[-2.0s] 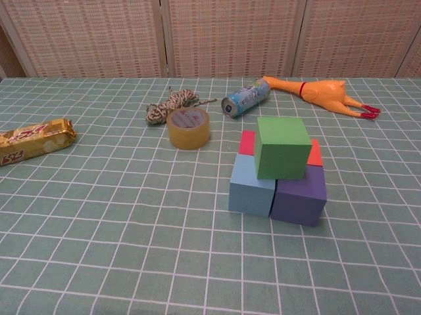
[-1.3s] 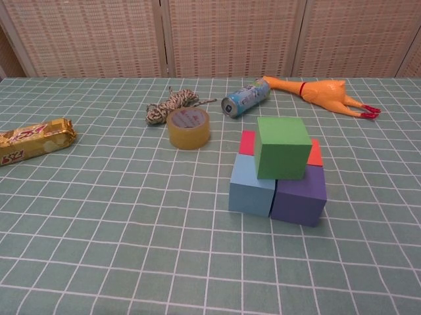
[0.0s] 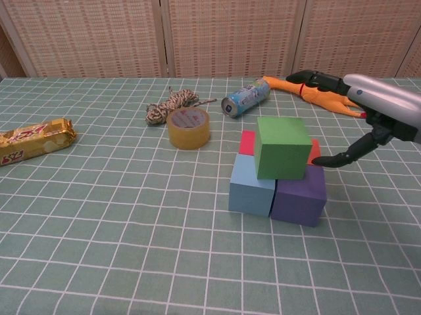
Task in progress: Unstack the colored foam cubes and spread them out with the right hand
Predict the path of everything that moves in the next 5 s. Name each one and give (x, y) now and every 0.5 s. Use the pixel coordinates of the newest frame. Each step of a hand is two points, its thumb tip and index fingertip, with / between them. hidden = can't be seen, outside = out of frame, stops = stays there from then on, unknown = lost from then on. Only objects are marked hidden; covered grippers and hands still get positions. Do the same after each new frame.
green foam cube: (282, 148) (282, 148) (295, 142) (408, 113) (409, 159) (399, 155) (395, 154) stops
purple foam cube: (299, 194) (299, 194) (299, 194) (299, 194) (299, 194) (299, 194) (299, 194) (292, 197) (291, 198) (291, 199) (297, 210)
orange foam cube: (299, 164) (299, 164) (299, 164) (299, 164) (299, 164) (299, 164) (299, 164) (275, 163) (268, 163) stops
blue foam cube: (253, 185) (253, 185) (253, 185) (253, 185) (253, 185) (253, 185) (253, 185) (238, 188) (234, 189) stops
red foam cube: (259, 157) (259, 157) (259, 157) (259, 157) (259, 157) (259, 157) (259, 157) (238, 154) (231, 153) stops
five-fingered robot hand: (313, 161)/(287, 79) (271, 165)/(246, 93) (278, 156)/(270, 122) (395, 130)/(391, 95) outside (403, 203)/(364, 134) (371, 204)/(337, 148) (331, 214)/(297, 155) (326, 219)/(289, 151) (323, 223)/(286, 157) (334, 201)/(316, 149)

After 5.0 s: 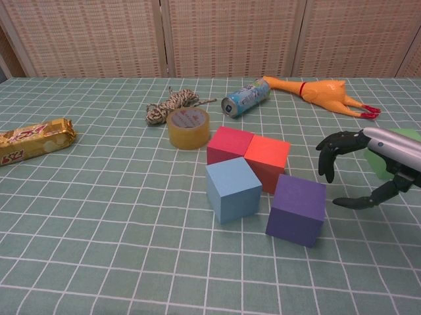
purple foam cube: (297, 210) (297, 210) (295, 216) (296, 216) (360, 193) (403, 196) (408, 201) stops
orange foam cube: (266, 164) (266, 164) (266, 164) (257, 161) (257, 161) (257, 161) (257, 161) (257, 161) (254, 161) (257, 156) (305, 137)
red foam cube: (230, 153) (230, 153) (230, 153) (222, 149) stops
five-fingered robot hand: (334, 201)/(316, 149) (351, 219)/(315, 169) (320, 254)/(276, 173) (290, 236)/(268, 189) (355, 216)/(327, 169) (399, 221)/(353, 146) (334, 192)/(304, 116) (280, 188)/(261, 121) (260, 184)/(243, 119) (257, 173)/(240, 118) (304, 153)/(289, 99)

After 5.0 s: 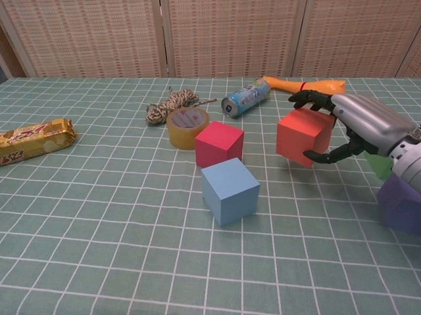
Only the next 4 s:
orange foam cube: (305, 137) (314, 148) stops
blue foam cube: (230, 191) (230, 191) (230, 191) (230, 191) (232, 192) (242, 194) (262, 190) (321, 199) (331, 201)
five-fingered robot hand: (304, 153)/(289, 99) (312, 150)/(299, 89) (279, 186)/(254, 112) (248, 209)/(216, 132) (217, 217)/(185, 150) (224, 214)/(198, 163) (243, 209)/(220, 166) (303, 216)/(269, 164) (347, 199)/(309, 124)

